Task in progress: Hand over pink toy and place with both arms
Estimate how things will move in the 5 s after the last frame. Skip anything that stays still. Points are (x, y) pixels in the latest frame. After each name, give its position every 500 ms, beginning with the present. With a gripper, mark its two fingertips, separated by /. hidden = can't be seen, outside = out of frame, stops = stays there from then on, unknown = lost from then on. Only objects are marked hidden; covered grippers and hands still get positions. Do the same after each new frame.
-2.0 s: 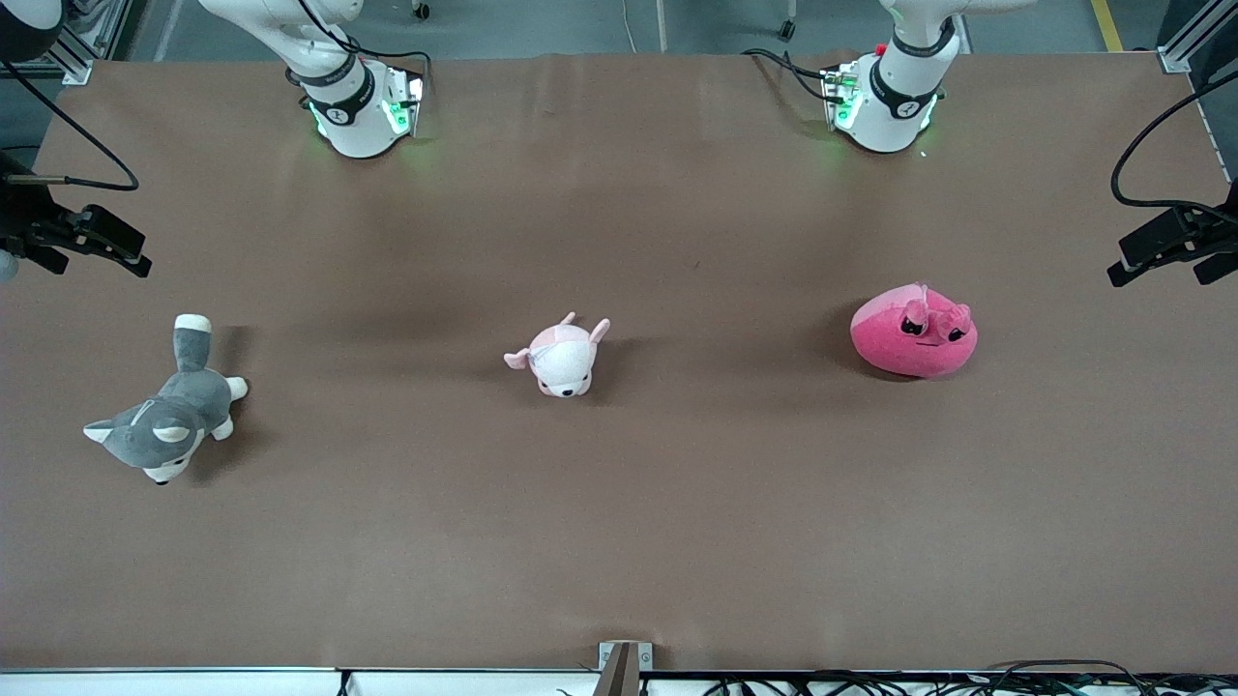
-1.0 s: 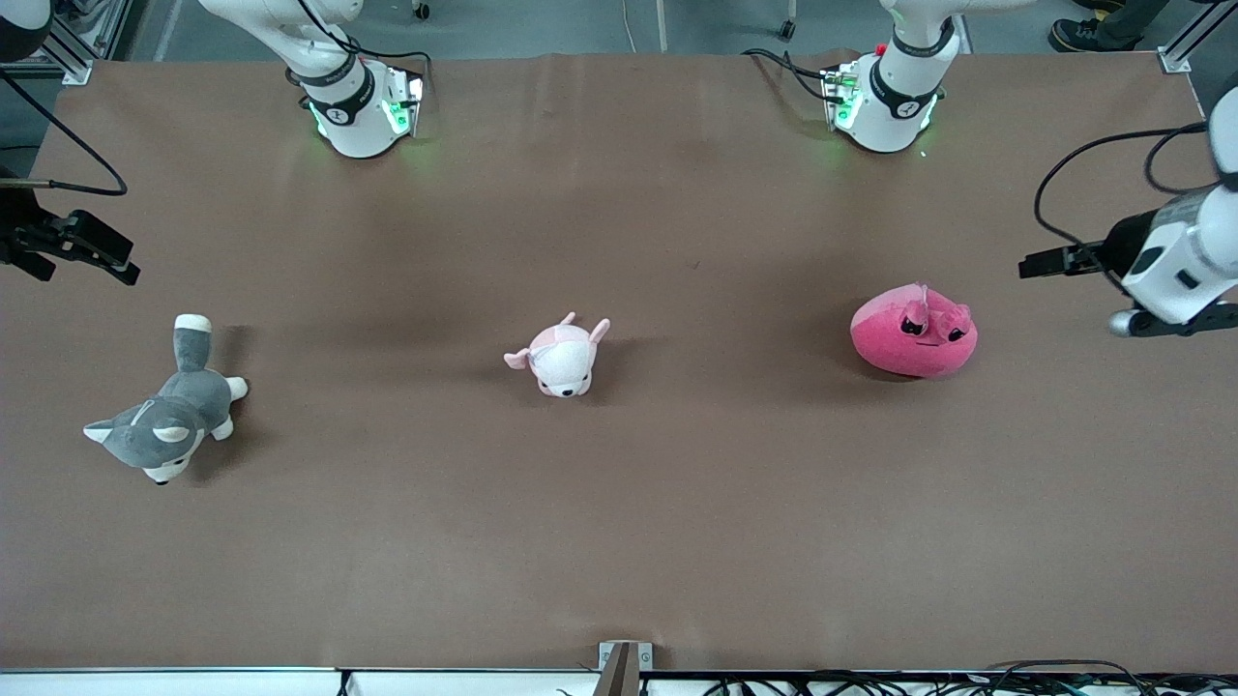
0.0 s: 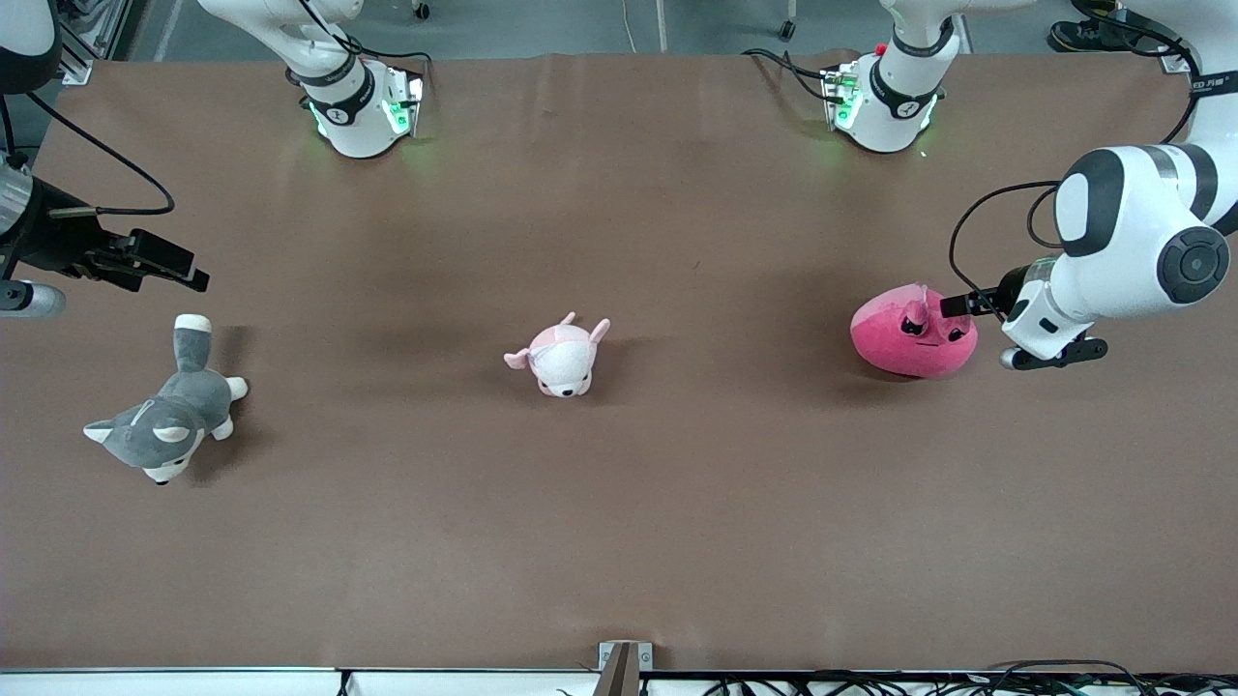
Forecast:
bright pink round plush toy: (913, 333) (915, 333) (911, 332) (844, 317) (760, 298) (630, 270) (535, 255) stops
robot's left gripper: (947, 309)/(1002, 300) (949, 316)/(981, 310) (954, 318)/(961, 316) (896, 288)/(904, 286) (773, 243)/(781, 240) (629, 225)/(636, 222) (532, 196)/(540, 194) stops
robot's right gripper: (142, 284)/(204, 284) (156, 293)/(216, 294) (187, 294)/(240, 291) (220, 287)/(264, 281) (233, 275)/(275, 269) (260, 270)/(295, 262) (329, 251)/(362, 239) (359, 246)/(388, 236) (376, 242)/(405, 238) (424, 210)/(457, 203) (460, 198)/(496, 189)

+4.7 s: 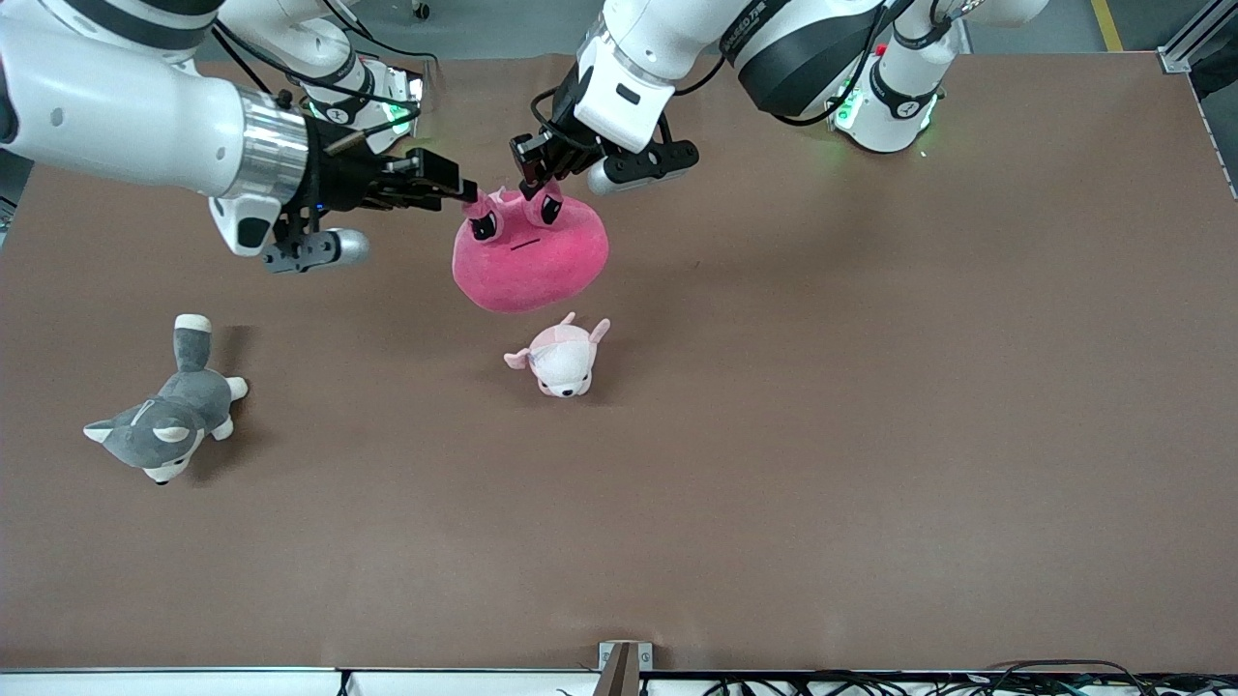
bright pink round plush toy: (530, 251) (530, 253) (530, 253) (533, 253) (531, 254) (509, 263) (471, 268) (372, 305) (335, 345) (343, 363) (354, 375)
robot's left gripper: (526, 194)/(534, 192) (526, 196)/(534, 194) (526, 197)/(535, 195) (526, 197)/(535, 195) (527, 198)/(535, 196) (523, 207)/(564, 198) (645, 212)/(712, 197) (877, 174)/(956, 164) (1022, 195)/(1102, 196) (1074, 207)/(1155, 209) (1088, 215)/(1171, 217)
robot's right gripper: (443, 201)/(477, 192) (460, 211)/(497, 202) (459, 225)/(496, 217) (475, 231)/(507, 224) (488, 230)/(494, 229) (484, 232)/(491, 231) (453, 239)/(460, 239) (342, 272)/(348, 271) (290, 330)/(295, 331) (294, 355)/(299, 355) (316, 368)/(320, 369)

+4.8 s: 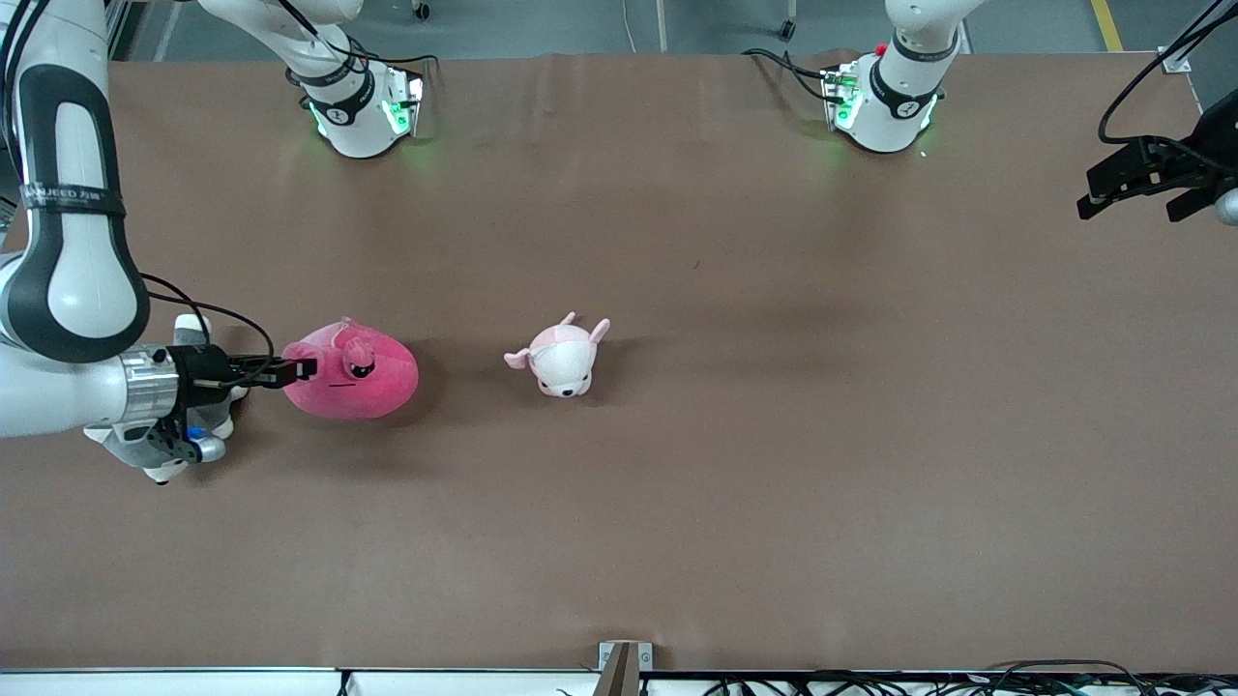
bright pink round plush toy: (350, 371) (364, 385) (363, 391) (359, 393) (360, 395) (354, 398) stops
robot's left gripper: (1083, 212)/(1166, 213) (1097, 231)/(1181, 232) (1112, 248)/(1196, 250) (1111, 250)/(1195, 253) (1108, 250)/(1192, 253) (1101, 249)/(1186, 254) (1109, 250)/(1194, 253) stops
robot's right gripper: (309, 364)/(313, 365) (322, 380)/(326, 381) (324, 383)/(327, 384) (316, 385)/(319, 386) (304, 387)/(321, 391) (185, 357)/(231, 360) (57, 321)/(130, 327) (10, 322)/(88, 326) (21, 326)/(100, 329) (45, 304)/(121, 307) (61, 288)/(135, 291)

